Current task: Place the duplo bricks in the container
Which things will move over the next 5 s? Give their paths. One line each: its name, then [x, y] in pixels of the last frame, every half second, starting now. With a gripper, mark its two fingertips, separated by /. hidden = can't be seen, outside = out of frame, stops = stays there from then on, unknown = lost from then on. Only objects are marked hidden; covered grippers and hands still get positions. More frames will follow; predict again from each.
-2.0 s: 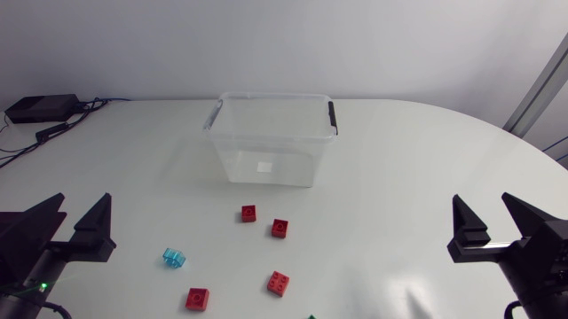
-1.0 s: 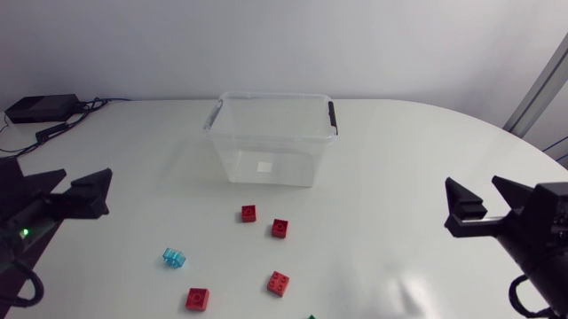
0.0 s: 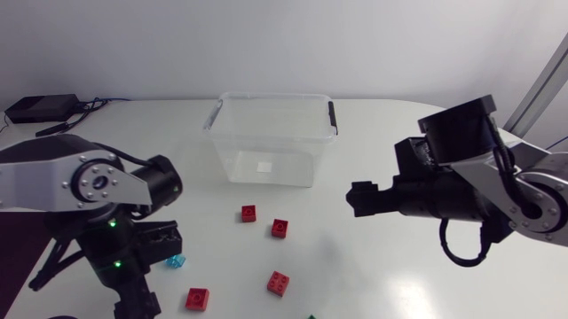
lime green duplo brick: hidden hidden hidden [163, 297] [194, 191] [213, 121] [230, 118] [234, 121] [238, 123] [242, 134] [248, 156]
robot's left gripper: [132, 293]/outside outside outside [163, 297]/[172, 307] [189, 194]/[200, 200] [208, 124]/[220, 128] [226, 122]/[237, 125] [233, 125]/[244, 128] [231, 128]/[242, 131] [236, 123]/[249, 127] [206, 90]/[241, 99]
robot's right gripper: [346, 199]/[385, 196] [328, 208]/[367, 204] [313, 212]/[351, 207] [294, 263]/[335, 247] [306, 314]/[344, 289] outside/[339, 304] outside/[341, 311] outside/[333, 307] outside/[326, 315] [325, 310]/[336, 296] [319, 207]/[333, 199]

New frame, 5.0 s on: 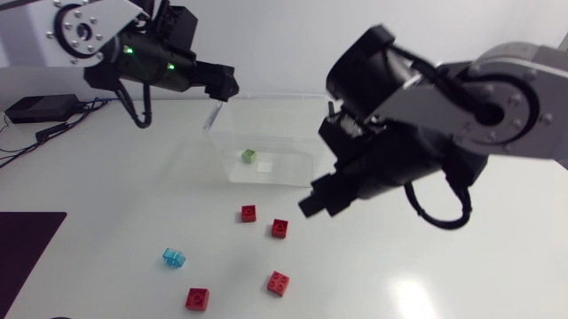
translucent blue duplo brick: [174, 258] [174, 258] [174, 258] [174, 258] [173, 256] [167, 250] [182, 167] [208, 112] [237, 102] [241, 119] [246, 136]
robot's left gripper: [206, 90]/[241, 99] [166, 175]/[199, 190] [158, 215]/[188, 233] [152, 259]/[181, 278] [165, 253]/[186, 263] [166, 256]/[176, 261] [173, 151]/[185, 156] [213, 117]/[225, 121] [235, 101]/[246, 104] [240, 103]/[252, 106] [223, 97]/[252, 105]
robot's right gripper: [319, 207]/[333, 199] [300, 141]/[314, 137] [304, 114]/[317, 111] [300, 106]/[314, 102] [302, 105]/[337, 96] [308, 139]/[347, 124] [283, 205]/[316, 181] [283, 244]/[308, 217] [273, 239]/[295, 212] [274, 243]/[293, 215] [275, 240]/[287, 219]

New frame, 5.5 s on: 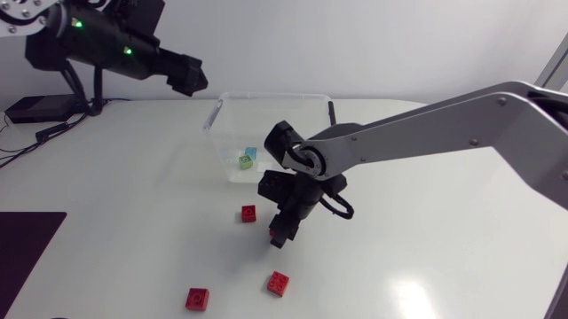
red duplo brick: [277, 232] [286, 186] [291, 133] [290, 110] [285, 140] [281, 157] stops
red duplo brick: [197, 300] [197, 300] [197, 300] [197, 300] [197, 300] [197, 300] hidden hidden hidden [240, 66] [243, 66]
robot's left gripper: [174, 79]/[210, 93] [170, 181]/[190, 215] [187, 242]/[189, 288] [189, 263]/[186, 310] [198, 274]/outside [204, 298]/[201, 314] [204, 234]/[205, 250] [220, 126]/[227, 137] [234, 90]/[242, 97] [238, 63]/[247, 69] [242, 63]/[251, 68]
robot's right gripper: [278, 237]/[285, 224] [286, 204]/[294, 191] [291, 125]/[303, 118] [284, 102]/[297, 98] [282, 117]/[305, 110] [284, 136]/[319, 121] [280, 245]/[313, 216] [274, 295]/[302, 261] [265, 300]/[292, 264] [269, 296]/[292, 266] [275, 291]/[286, 276]

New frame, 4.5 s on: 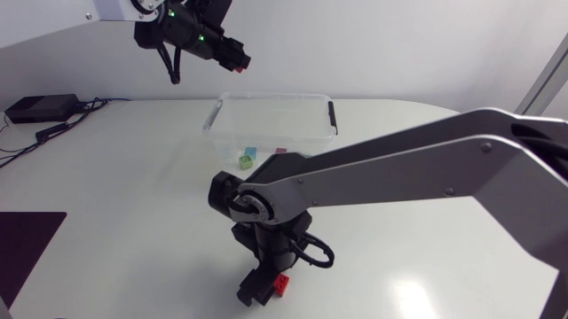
red duplo brick: [240, 66] [243, 66] [253, 58] [257, 130] [262, 172] [266, 171] stops
red duplo brick: [278, 284] [281, 286] [287, 276] [298, 202] [302, 145] [295, 123] [292, 156] [291, 162] hidden hidden hidden
robot's left gripper: [238, 63]/[247, 69] [242, 63]/[251, 68] [249, 54]/[259, 59] [249, 76]/[264, 83] [222, 64]/[252, 79] [204, 104]/[232, 129] [222, 158]/[240, 189] [233, 192]/[244, 223] [239, 196]/[249, 226] [243, 198]/[251, 227] [253, 210]/[256, 219]
robot's right gripper: [269, 296]/[292, 266] [275, 291]/[286, 276] [280, 281]/[291, 267] [292, 219]/[306, 209] [297, 137]/[312, 133] [289, 113]/[303, 111] [286, 122]/[316, 118] [285, 129]/[324, 120] [281, 228]/[321, 209] [284, 303]/[324, 276] outside

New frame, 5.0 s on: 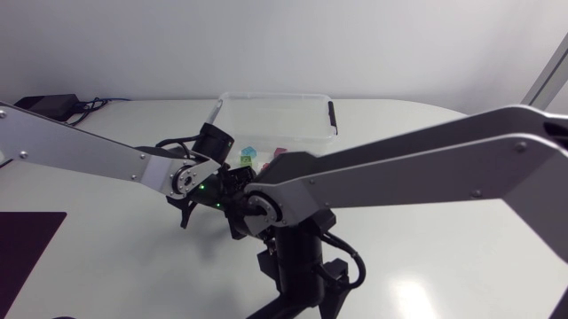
green duplo brick: hidden hidden hidden hidden hidden hidden hidden [288, 117] [278, 174] stops
robot's left gripper: [253, 210]/[256, 219] [246, 180]/[247, 184] [228, 162]/[229, 163] [223, 114]/[224, 114] [222, 89]/[223, 90] [131, 82]/[148, 91] [32, 120]/[67, 124] [26, 139]/[62, 141] outside/[24, 146] outside outside
robot's right gripper: outside outside outside outside [291, 187]/[307, 183] [271, 108]/[285, 107] [287, 140]/[298, 138] [276, 121]/[300, 120] [277, 120]/[318, 120] [291, 143]/[340, 138] [299, 154]/[350, 147]

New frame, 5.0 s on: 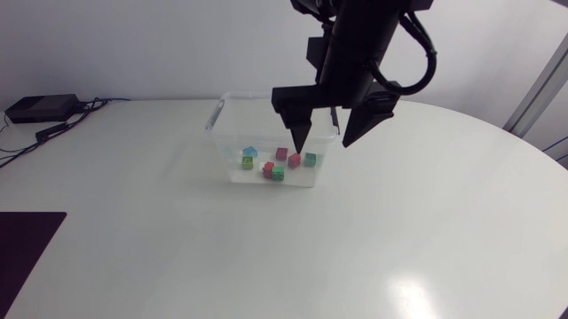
red duplo brick: hidden hidden hidden hidden hidden [111, 108] [195, 92] [222, 129] [250, 165] [256, 173] [256, 173]
robot's left gripper: outside outside outside/[3, 249] outside [2, 173]/[17, 167] [114, 107]/[127, 107] [202, 86]/[213, 88] [236, 105]/[253, 109] [175, 70]/[212, 78] [90, 101]/[141, 114] [32, 122]/[93, 131]
robot's right gripper: [299, 154]/[350, 147] [308, 162]/[360, 153] [305, 163]/[358, 153] [312, 157]/[366, 148] [341, 145]/[397, 140] [358, 155]/[414, 150] [366, 159]/[422, 154] [372, 161]/[428, 156] [387, 143]/[445, 138] [438, 124]/[499, 129] [493, 133]/[557, 141]

